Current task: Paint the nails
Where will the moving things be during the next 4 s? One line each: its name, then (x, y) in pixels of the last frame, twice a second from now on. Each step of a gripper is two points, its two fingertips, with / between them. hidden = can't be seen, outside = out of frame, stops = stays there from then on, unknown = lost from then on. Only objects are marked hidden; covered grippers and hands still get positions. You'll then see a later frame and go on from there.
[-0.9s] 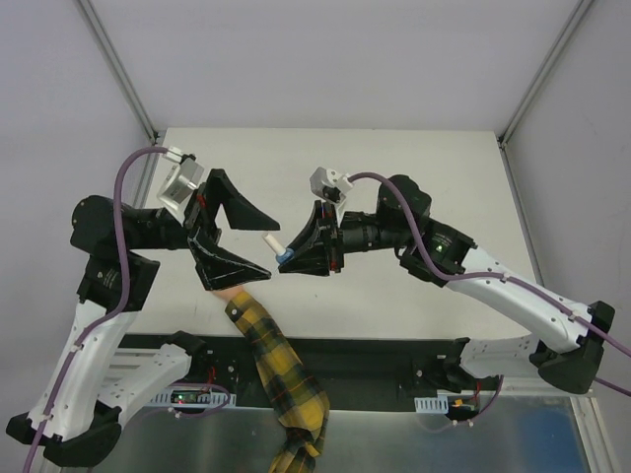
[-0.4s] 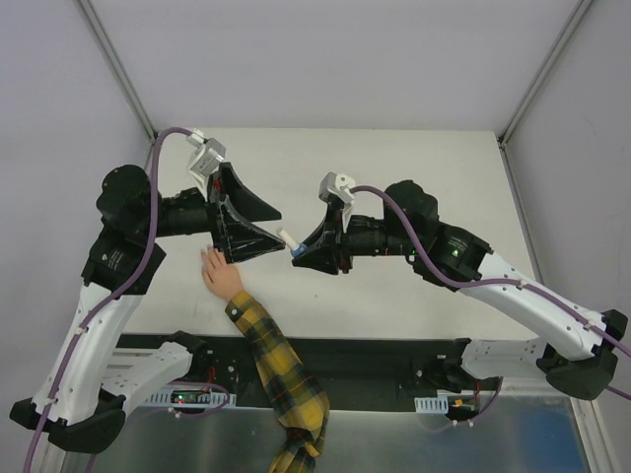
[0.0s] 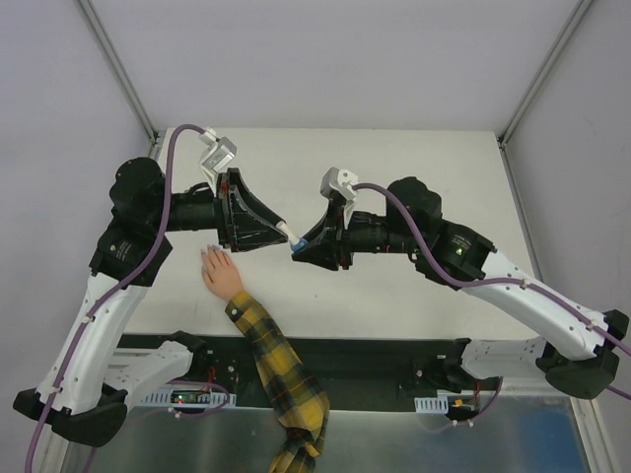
blue nail polish bottle with white cap: (294, 238) (290, 237) (251, 214) hidden hidden (155, 298) stops
robot's left gripper: (287, 223)/(288, 235) (287, 228)/(288, 230) (243, 203)/(247, 203) (159, 263)/(162, 260) (137, 286)/(139, 283) (135, 290)/(136, 287) (135, 292)/(137, 288) (134, 296)/(140, 284) (135, 286)/(153, 255)
robot's right gripper: (293, 254)/(295, 246) (289, 252)/(290, 244) (313, 236)/(337, 213) (337, 267)/(362, 249) (344, 274)/(368, 255) (344, 276)/(368, 256) (348, 276)/(373, 257) (350, 276)/(374, 256) (354, 275)/(381, 257)

